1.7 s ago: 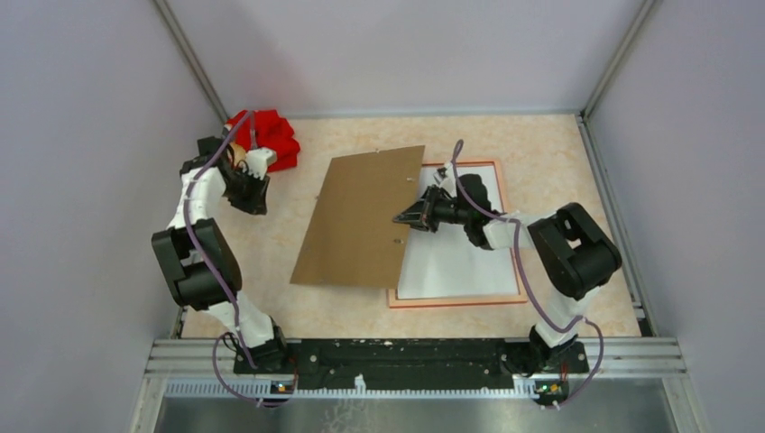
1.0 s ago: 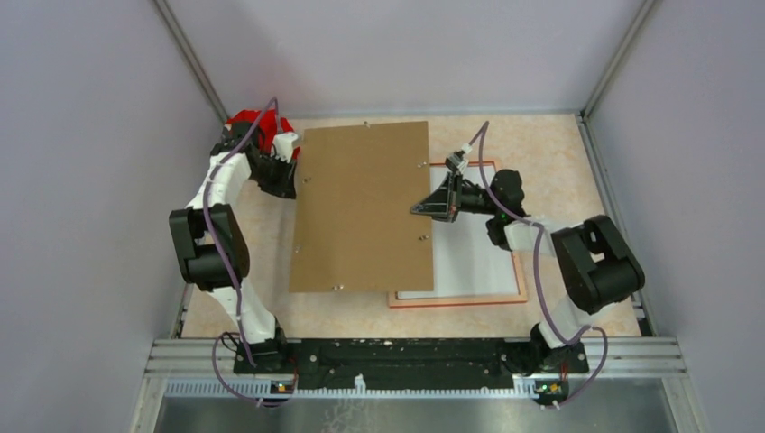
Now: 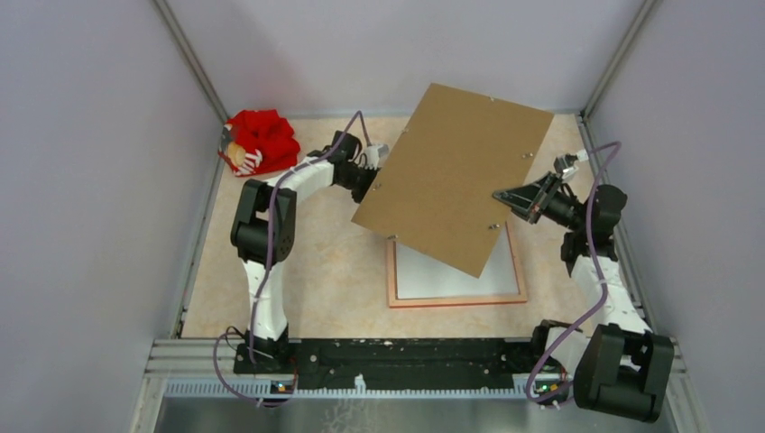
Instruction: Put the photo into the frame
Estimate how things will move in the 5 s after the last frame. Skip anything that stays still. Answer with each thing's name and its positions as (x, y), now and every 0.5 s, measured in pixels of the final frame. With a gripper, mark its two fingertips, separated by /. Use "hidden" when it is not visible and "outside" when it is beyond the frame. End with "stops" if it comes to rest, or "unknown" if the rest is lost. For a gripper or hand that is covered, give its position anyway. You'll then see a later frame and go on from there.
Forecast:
brown backing board: (455, 176) (455, 170) (450, 172) (432, 193) (416, 218) (407, 222) (400, 216) (395, 212) stops
wooden picture frame: (453, 231) (453, 231) (432, 231) (404, 233) (399, 233) stops
robot's left gripper: (383, 208)/(392, 209) (387, 212)/(392, 212) (377, 205)/(381, 205) (347, 201)/(350, 202) (339, 195)/(346, 196) (333, 198)/(335, 198) (334, 201)/(335, 201) (329, 192)/(331, 192) (328, 160)/(331, 160) (333, 178)/(336, 178) (334, 184)/(337, 185)
robot's right gripper: (495, 191)/(495, 191) (498, 187)/(498, 187) (497, 188)/(497, 188) (474, 202)/(474, 202) (459, 226)/(459, 226) (449, 221)/(449, 221) (444, 212)/(444, 212) (440, 214)/(440, 214) stops

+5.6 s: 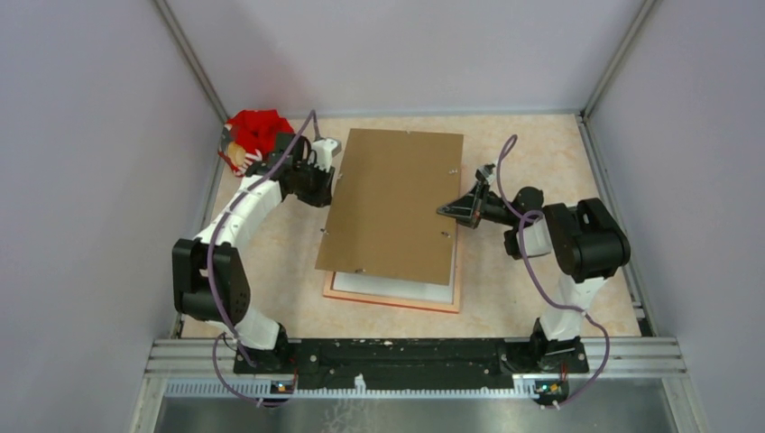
brown backing board: (393, 203) (396, 199) (398, 194) (400, 190) (399, 191) (398, 195) (404, 208) (406, 226) stops
robot's left gripper: (329, 201)/(332, 202) (324, 212)/(328, 214) (322, 222)/(326, 224) (317, 177)/(321, 180) (324, 203)/(329, 205) (322, 212)/(326, 215) (316, 216)/(321, 219) (323, 221)/(328, 224) (330, 227)/(334, 229) stops
robot's right gripper: (437, 209)/(437, 209) (437, 205)/(437, 206) (438, 199)/(438, 199) (438, 199)/(438, 199) (439, 199)/(439, 199) (438, 202)/(438, 202) (445, 212)/(445, 212) (447, 229)/(447, 229) (445, 225)/(445, 225) (445, 228)/(445, 228) (445, 232)/(445, 232)

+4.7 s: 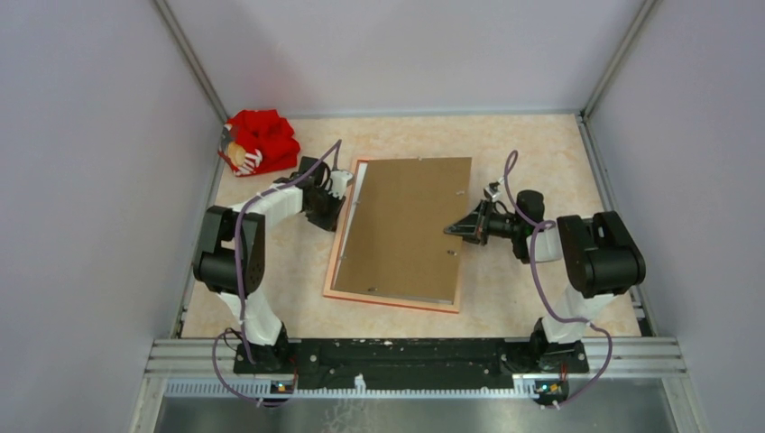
robot's right gripper: (445, 229)/(445, 229) (441, 232)/(441, 232) (436, 229)/(441, 235) (436, 230)/(456, 237) (446, 201)/(454, 203) (457, 186)/(460, 186) (459, 181)/(461, 181) (449, 176)/(454, 177) (426, 170)/(430, 170) (414, 166)/(418, 166) (416, 161)/(419, 162)

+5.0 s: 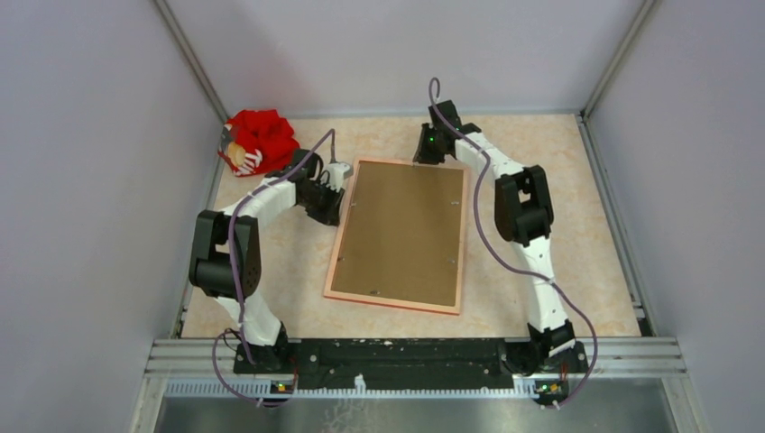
robot's right gripper: (415, 161)/(419, 162) (413, 162)/(417, 163) (410, 163)/(414, 164) (408, 164)/(411, 165) (410, 163)/(414, 165) (453, 173)/(453, 173) (453, 178)/(453, 178) (464, 183)/(470, 185) (457, 191)/(462, 193) stops

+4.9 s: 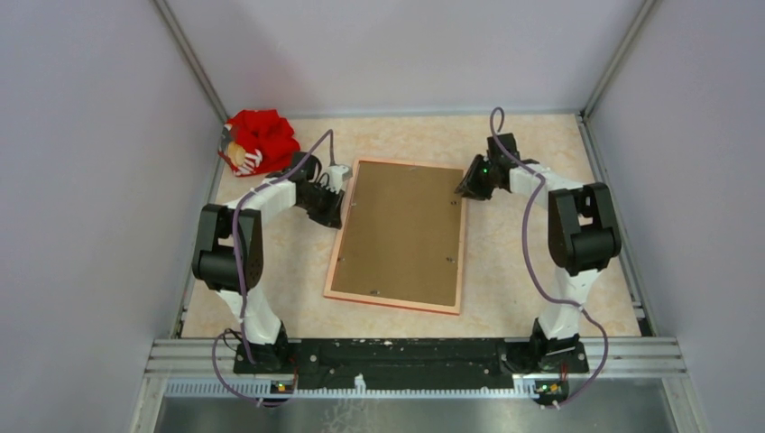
robot's left gripper: (339, 225)/(341, 227) (337, 225)/(339, 226) (334, 226)/(336, 227) (325, 205)/(327, 206) (329, 204)/(331, 205) (330, 204)/(331, 205) (330, 204)/(332, 205) (330, 204)/(332, 205) (325, 232)/(327, 233) (325, 242)/(326, 243) (325, 242)/(326, 243)
robot's right gripper: (456, 192)/(462, 195) (450, 186)/(454, 190) (444, 182)/(448, 185) (423, 190)/(426, 194) (437, 180)/(443, 185) (444, 176)/(451, 181) (438, 175)/(445, 180) (441, 181)/(453, 189) (450, 241)/(464, 249) (446, 265)/(459, 273) (443, 267)/(457, 275)

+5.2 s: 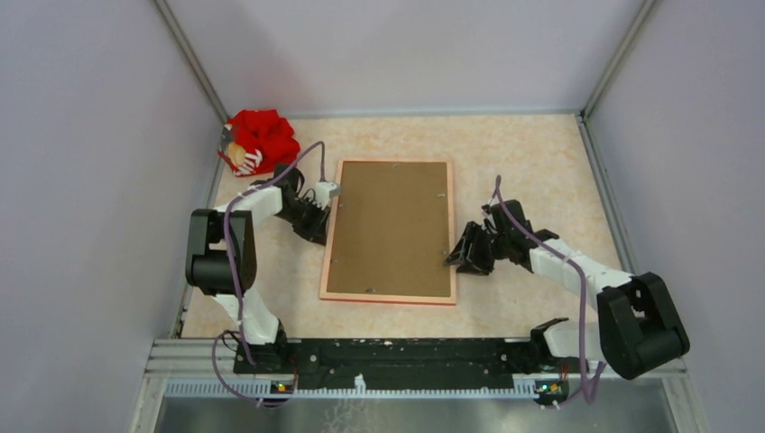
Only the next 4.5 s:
robot's right gripper: (446, 263)/(456, 269) (442, 270)/(451, 275) (442, 273)/(451, 279) (436, 275)/(445, 280) (432, 276)/(441, 281) (431, 278)/(444, 280) (430, 272)/(442, 272) (386, 238)/(392, 238) (358, 271)/(358, 271) (345, 262)/(345, 262)

